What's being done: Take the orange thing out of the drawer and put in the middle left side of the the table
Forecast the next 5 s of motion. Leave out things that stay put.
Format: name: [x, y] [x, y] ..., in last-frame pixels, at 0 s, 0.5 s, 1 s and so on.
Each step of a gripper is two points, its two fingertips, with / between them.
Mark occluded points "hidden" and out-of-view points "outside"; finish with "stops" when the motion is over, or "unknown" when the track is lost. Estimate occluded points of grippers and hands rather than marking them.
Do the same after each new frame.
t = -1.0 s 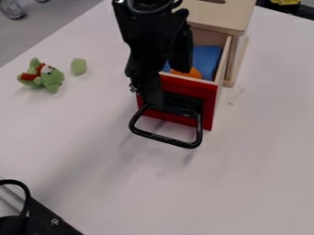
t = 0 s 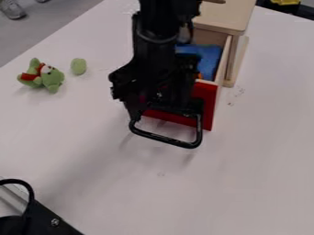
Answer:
orange plastic carrot piece: [186, 72] hidden [186, 72] [186, 72] [186, 72] [187, 72] [190, 72] [190, 69] [163, 54] [130, 36] [106, 31]
black robot gripper: [136, 119]/[181, 106] [145, 112]/[192, 106] [155, 96]/[191, 76] [165, 75]/[196, 57] [173, 70]/[204, 57] [171, 78]/[202, 68] [174, 78]/[200, 68] [171, 75]/[198, 65] [145, 63]/[171, 49] [113, 49]/[138, 32] [91, 46]/[112, 28]

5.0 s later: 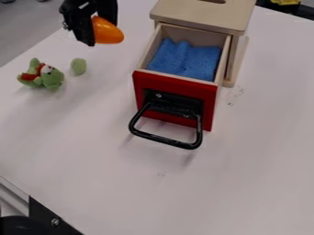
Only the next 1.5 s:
orange plastic carrot piece: [106, 31] [103, 65] [103, 74] [103, 76]
black robot gripper: [91, 46]/[112, 28] [89, 77]/[107, 61] [86, 86]/[105, 67] [77, 64]/[96, 47]

